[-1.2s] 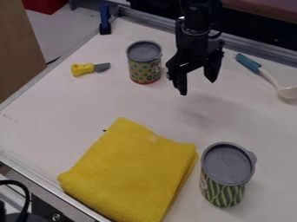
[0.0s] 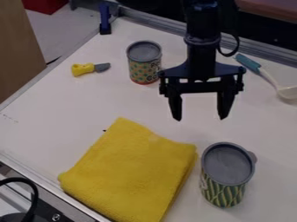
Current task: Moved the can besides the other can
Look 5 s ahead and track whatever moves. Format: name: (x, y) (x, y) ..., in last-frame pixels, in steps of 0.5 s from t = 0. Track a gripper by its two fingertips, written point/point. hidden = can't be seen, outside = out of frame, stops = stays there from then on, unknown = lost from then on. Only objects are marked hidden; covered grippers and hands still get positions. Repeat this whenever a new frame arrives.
green striped can: (226, 174) (226, 174) (226, 174) (229, 172) (235, 167) (239, 161) (241, 146) (225, 131) (197, 114) (181, 103) (172, 96)
black robot gripper: (179, 121)/(222, 119) (180, 158)/(228, 165) (185, 186)/(235, 200) (196, 190)/(245, 202) (206, 189)/(254, 199) (217, 187)/(263, 192) (225, 174)/(268, 173) (217, 159)/(254, 151) (196, 141)/(228, 126) (185, 128)/(212, 110) (179, 117)/(204, 98)

